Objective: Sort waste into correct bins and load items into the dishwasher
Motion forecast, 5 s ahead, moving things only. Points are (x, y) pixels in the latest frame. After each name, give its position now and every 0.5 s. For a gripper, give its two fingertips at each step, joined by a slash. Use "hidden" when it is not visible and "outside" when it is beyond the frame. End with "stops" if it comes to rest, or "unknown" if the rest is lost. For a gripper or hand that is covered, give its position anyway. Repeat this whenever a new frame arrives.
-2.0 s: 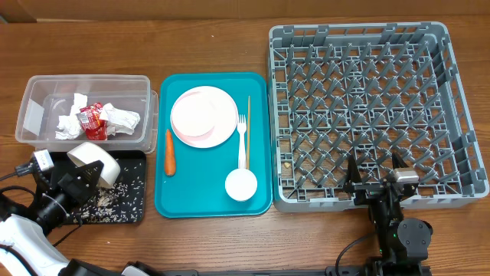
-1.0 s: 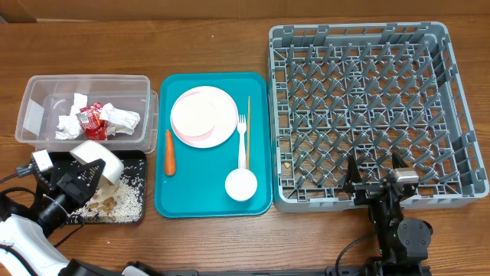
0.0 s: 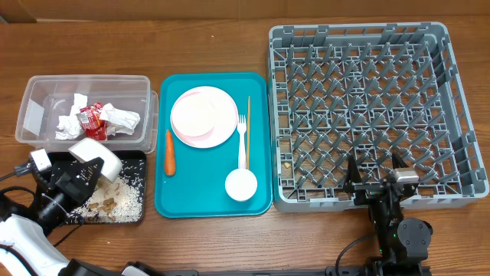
robot's left gripper: (101, 159)/(101, 159) (100, 159)/(100, 159) (97, 158)/(97, 158) (99, 157)/(99, 157) (98, 156)/(99, 156) (98, 155)/(98, 155) (96, 153)/(96, 153) (96, 152)/(96, 152) (93, 150)/(93, 150) (95, 152)/(95, 152) (98, 159)/(98, 159)

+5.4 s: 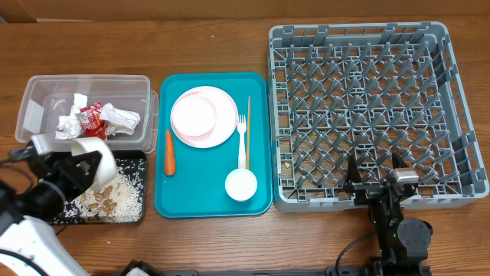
white bowl: (94, 162) (151, 163) (193, 175) (199, 175) (204, 175) stops
robot's left gripper: (101, 153)/(101, 153) (169, 155)/(169, 155) (213, 173)/(213, 173) (216, 171)/(220, 171) (218, 168)/(220, 168) (182, 154)/(191, 153) (168, 150)/(179, 148) (165, 152)/(177, 150) (166, 147)/(180, 144) (168, 154)/(182, 153) (160, 157)/(174, 156)

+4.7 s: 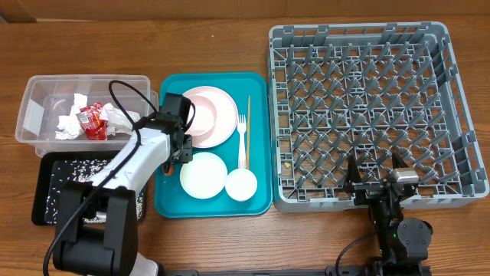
orange carrot: (170, 153) (170, 153) (172, 152) (171, 150) (170, 148) (166, 140) (132, 143) (105, 157) (84, 177) (70, 190) (76, 186)
robot's left gripper: (165, 156)/(179, 155) (163, 158)/(176, 157) (168, 158)/(180, 157) (171, 158)/(179, 157) (168, 155)/(176, 154) (164, 145)/(173, 144) (139, 140)/(148, 136) (86, 160)/(93, 153) (68, 189)/(72, 180) (73, 195)/(74, 187) (81, 184)/(81, 176)

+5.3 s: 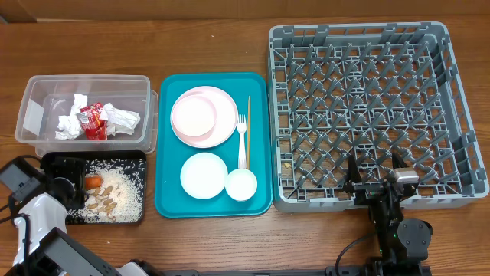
white bowl: (204, 176) (204, 176) (204, 176) (204, 176) (204, 176) (204, 176) (204, 176) (204, 176) (205, 176) (204, 177) (198, 163)
robot's left gripper: (82, 188)/(83, 161) (62, 170)/(64, 136) (110, 144)/(128, 119) (168, 147)/(198, 136) (184, 159)/(216, 152) (181, 165)/(204, 162) (174, 169)/(191, 167) (173, 179)/(191, 176) (178, 183)/(189, 181) (184, 182)/(184, 182) (173, 163)/(173, 163)

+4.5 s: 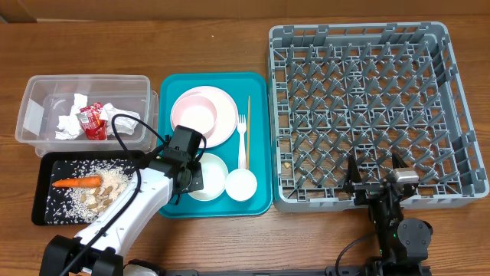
white bowl: (204, 177) (198, 163) (234, 131) (274, 92) (265, 77) (296, 95) (311, 104) (314, 106) (314, 101) (313, 92) (332, 70)
robot's left gripper: (184, 182)/(184, 182) (173, 163)/(173, 163) (210, 134)/(210, 134) (251, 88)/(251, 88) (243, 76)/(243, 76) (269, 88)/(269, 88) (291, 100)/(291, 100) (292, 100)/(293, 100) (292, 98)/(292, 98) (284, 94)/(306, 99) (240, 82)/(270, 86)
robot's right gripper: (352, 156)/(392, 153) (352, 156)/(392, 153) (352, 156)/(392, 153) (351, 156)/(392, 153) (344, 161)/(377, 158) (360, 117)/(398, 130) (339, 113)/(370, 120) (329, 104)/(357, 108) (338, 97)/(341, 97) (339, 94)/(339, 94) (363, 69)/(363, 69)

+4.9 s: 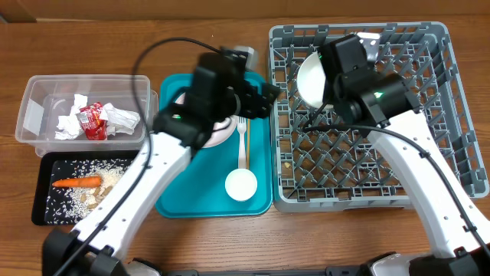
white bowl: (322, 80) (374, 29) (402, 23) (397, 48) (390, 55) (385, 59) hidden hidden hidden hidden hidden
robot's left gripper: (248, 85)/(276, 90) (237, 82)/(268, 86) (235, 83)/(266, 86) (236, 84)/(266, 87) (235, 84)/(266, 86) (233, 84)/(264, 86) (233, 84)/(264, 86) (225, 90)/(255, 90) (201, 131)/(235, 129) (192, 124)/(224, 123) (180, 120)/(212, 117)
robot's right gripper: (355, 80)/(355, 80) (410, 31)/(410, 31) (425, 22)/(425, 21) (415, 43)/(415, 43) (408, 50)/(408, 49) (391, 65)/(399, 61) (356, 72)/(381, 59) (352, 60)/(390, 52) (349, 66)/(394, 67) (344, 68)/(389, 69) (344, 69)/(389, 71)

